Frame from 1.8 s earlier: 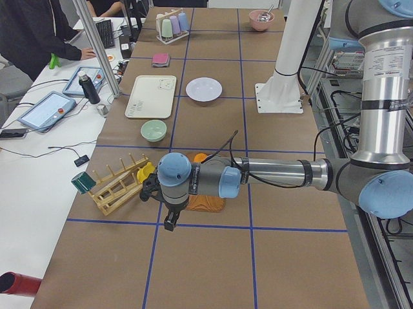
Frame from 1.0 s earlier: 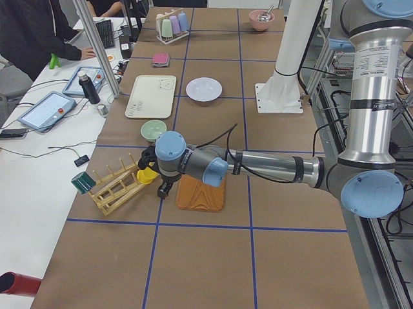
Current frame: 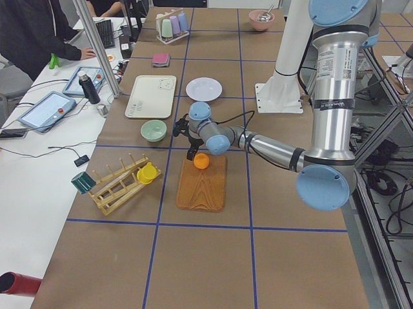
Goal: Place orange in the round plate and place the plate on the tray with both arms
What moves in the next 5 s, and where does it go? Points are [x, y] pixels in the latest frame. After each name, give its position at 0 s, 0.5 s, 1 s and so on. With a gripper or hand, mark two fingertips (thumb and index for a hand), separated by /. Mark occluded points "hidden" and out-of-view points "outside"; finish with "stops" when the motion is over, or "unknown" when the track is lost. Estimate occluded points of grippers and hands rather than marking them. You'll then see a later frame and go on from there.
orange: [201, 161] [201, 161] [202, 158] [202, 155] [200, 125] [199, 96] [201, 93] [202, 89] [204, 86] stops
green-tipped grabber tool: [54, 40] [54, 40] [54, 40] [54, 40] [54, 40] [54, 40] [54, 40] [54, 40] [54, 41] [56, 51] [56, 53]
robot's left gripper: [191, 160]/[199, 146] [196, 165]/[204, 151] [199, 168]/[206, 154] [199, 162]/[205, 152] [194, 131]/[199, 121] [199, 99]/[201, 91] [204, 94]/[205, 86] [197, 92]/[198, 81] [171, 119]/[177, 107] [153, 170]/[164, 155] [161, 214]/[171, 193]
robot's right gripper: [204, 9]/[202, 3] [204, 9]/[202, 4] [204, 9]/[202, 4] [204, 9]/[202, 4] [203, 8]/[202, 3] [199, 10]/[198, 5] [196, 15]/[195, 10] [190, 22]/[191, 18] [190, 34]/[195, 33] [195, 44]/[201, 47] [210, 61]/[216, 65]

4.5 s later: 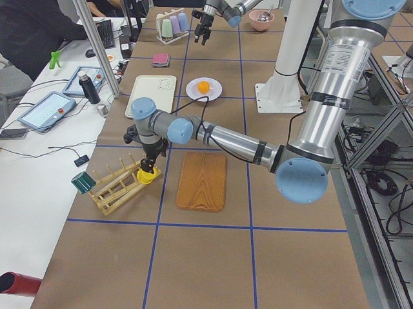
orange: [204, 86] [204, 86] [204, 86] [204, 86] [204, 86] [204, 86] [203, 86] [203, 86] [202, 86] [197, 85] [188, 83]
white round plate: [204, 89] [204, 89] [204, 89] [204, 89] [204, 89] [204, 89] [203, 89] [203, 89] [202, 90] [198, 87] [191, 82]
green-tipped grabber tool: [56, 52] [56, 53] [55, 47] [55, 41] [39, 35] [25, 33] [26, 34] [26, 34] [29, 36] stops
human hand on the left: outside outside outside [52, 36]/[55, 41] [39, 31]/[42, 36] [28, 31]/[31, 36] [29, 40]/[32, 46] [30, 49]/[34, 55] [37, 40]/[40, 46] [40, 25]/[42, 30] [37, 15]/[39, 20]
human hand on the right: outside [107, 19]/[111, 22] [105, 17]/[108, 20] [102, 15]/[105, 18] [101, 14]/[104, 17] [101, 14]/[104, 17] [100, 14]/[103, 17] [100, 14]/[102, 17] [98, 14]/[101, 17] [99, 14]/[101, 17] [102, 13]/[104, 16]
robot's left gripper: [152, 174]/[164, 159] [162, 215]/[172, 194] [168, 221]/[177, 200] [169, 222]/[178, 201] [169, 222]/[178, 200] [169, 221]/[177, 200] [168, 219]/[177, 197] stops
robot's right gripper: [196, 45]/[202, 48] [211, 62]/[217, 66] [214, 75]/[221, 79] [210, 81]/[217, 85] [207, 83]/[214, 87] [206, 80]/[211, 83] [209, 74]/[215, 77] [210, 79]/[216, 81] [209, 83]/[214, 85] [209, 83]/[210, 83] [204, 75]/[204, 75]

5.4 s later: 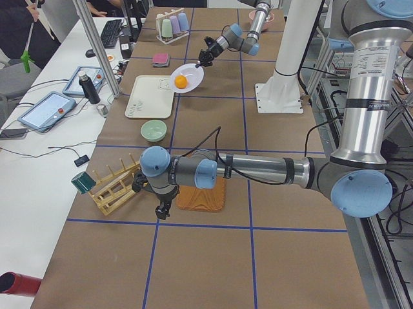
orange: [181, 82] [160, 88] [146, 92] stops
white round plate: [187, 78] [166, 85] [152, 91] [154, 92] stops
green-tipped grabber tool: [30, 39] [32, 39] [34, 37] [35, 30] [36, 23] [37, 21] [38, 19] [39, 19] stops
human hand on the left: [34, 8]/[37, 13] [36, 12]/[39, 17] [37, 17]/[40, 22] [37, 23]/[40, 30] [36, 29]/[40, 38] [32, 17]/[34, 24] [27, 4]/[28, 9] stops
robot's left gripper: [167, 215]/[176, 194] [167, 214]/[176, 193] [166, 211]/[176, 191] [166, 211]/[176, 190] [171, 210]/[178, 188] [179, 201]/[185, 179] stops
robot's right gripper: [189, 69]/[189, 70] [166, 76]/[166, 76] [162, 81]/[166, 84] [170, 71]/[178, 71] [169, 45]/[175, 41] [174, 21]/[176, 15] [191, 8]/[191, 3] [202, 7]/[202, 2] stops

